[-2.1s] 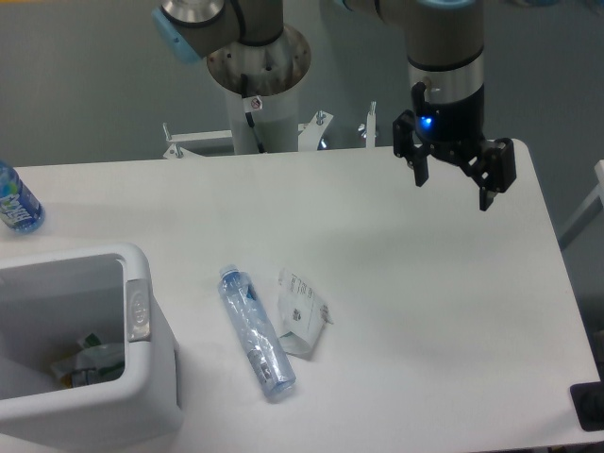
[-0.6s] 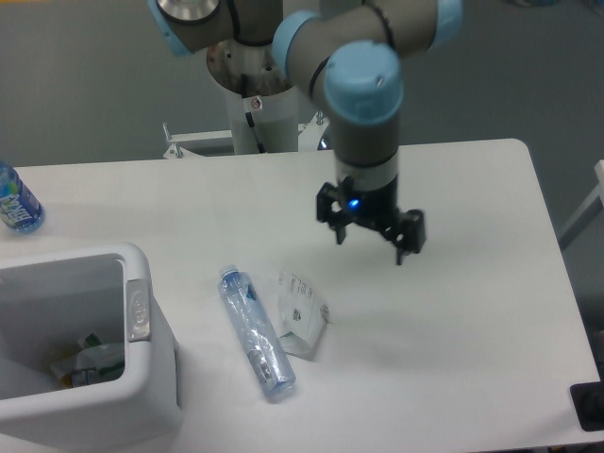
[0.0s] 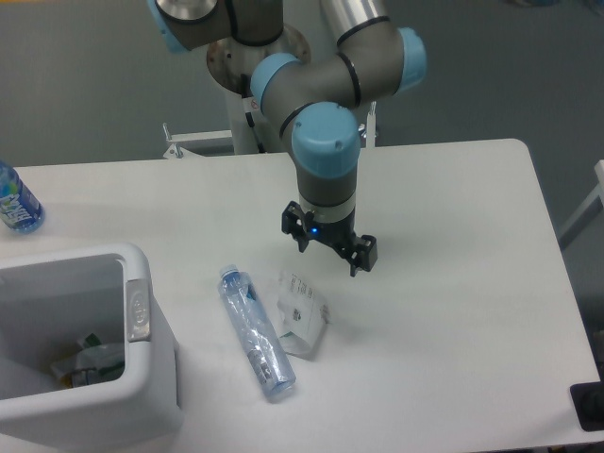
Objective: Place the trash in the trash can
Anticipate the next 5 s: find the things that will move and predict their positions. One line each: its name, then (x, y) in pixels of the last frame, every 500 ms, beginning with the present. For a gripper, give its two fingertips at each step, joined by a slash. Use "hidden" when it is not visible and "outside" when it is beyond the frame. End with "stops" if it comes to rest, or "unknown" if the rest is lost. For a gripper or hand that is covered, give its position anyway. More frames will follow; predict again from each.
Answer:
white plastic wrapper: (302, 315) (302, 315) (302, 315) (302, 315) (304, 321) (317, 334) (338, 340) (353, 340) (383, 337) (401, 344) (307, 339)
gripper: (355, 271)/(308, 249) (331, 276)/(288, 252) (317, 293)/(273, 273) (316, 298)/(272, 278) (310, 301)/(285, 290) (315, 301)/(312, 300) (348, 302)/(348, 302) (366, 299)/(366, 299) (394, 296)/(394, 296) (404, 305)/(404, 305) (318, 289)/(318, 289)

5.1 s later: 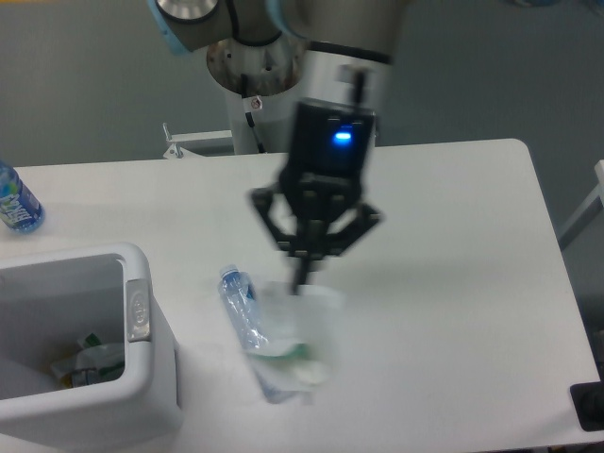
white plastic wrapper: (294, 338) (84, 333) (45, 351) (77, 375) stops
gripper: (299, 289)/(299, 289) (94, 284)/(94, 284) (70, 285)/outside (118, 287)/(33, 262) (309, 303)/(232, 302) (370, 337)/(303, 345) (374, 363)/(316, 373) (351, 377)/(295, 385) (308, 379)/(254, 384) (311, 364)/(259, 374) (303, 366)/(252, 376)

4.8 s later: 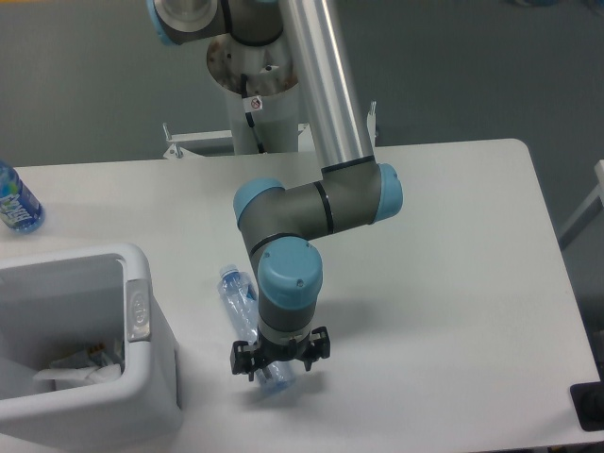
clear empty plastic bottle: (257, 332) (257, 332) (257, 332) (264, 332) (272, 333) (286, 338) (295, 341) (306, 341) (326, 338) (313, 326) (193, 320)
gripper: (307, 365)/(255, 374) (301, 367)/(250, 377) (297, 367)/(253, 375) (292, 367)/(258, 374) (295, 372)/(260, 378) (313, 380)/(275, 386) (326, 383)/(284, 387) (339, 378)/(293, 381) (367, 367)/(319, 365) (380, 346)/(323, 338) (282, 329)/(216, 312)

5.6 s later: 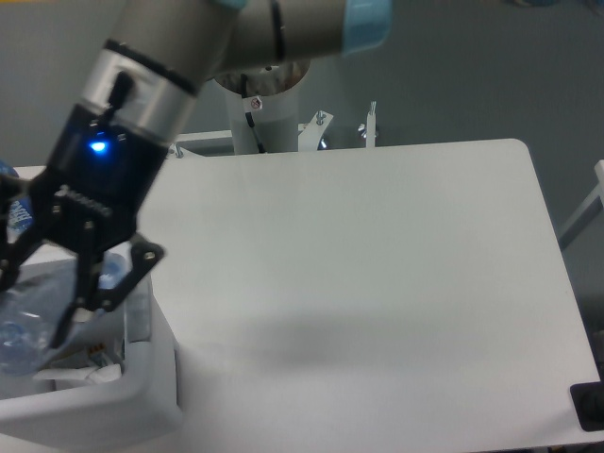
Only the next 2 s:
clear empty plastic bottle: (45, 313) (26, 314) (56, 343) (62, 366) (60, 366)
gripper: (58, 342)/outside (30, 358)/outside (58, 363)/outside (236, 359)/(144, 336) (417, 256)/(338, 266)

